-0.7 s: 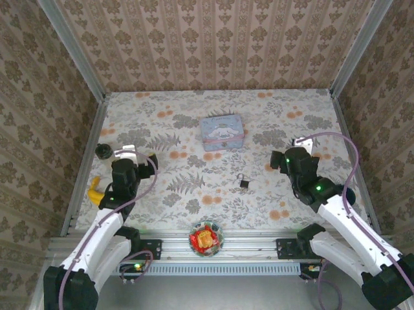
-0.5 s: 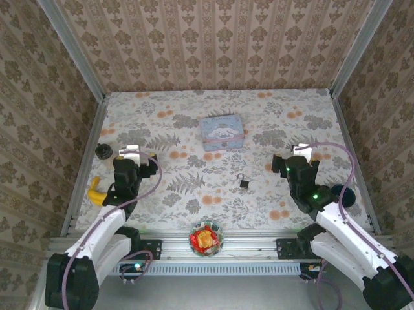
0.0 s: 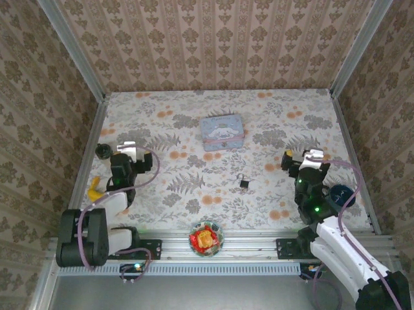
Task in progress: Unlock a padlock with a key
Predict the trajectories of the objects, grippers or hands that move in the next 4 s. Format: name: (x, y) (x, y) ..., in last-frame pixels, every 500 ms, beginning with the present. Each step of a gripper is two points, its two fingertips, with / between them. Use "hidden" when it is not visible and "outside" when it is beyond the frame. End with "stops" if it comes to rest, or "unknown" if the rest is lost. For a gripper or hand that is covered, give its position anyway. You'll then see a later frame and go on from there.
robot's right gripper: (293, 150)/(319, 156) (297, 148)/(323, 154) (298, 149)/(323, 156) (296, 149)/(319, 155) (291, 148)/(314, 153) (285, 147)/(307, 150) (275, 140)/(296, 138) (278, 141)/(301, 141) (278, 141)/(301, 141)

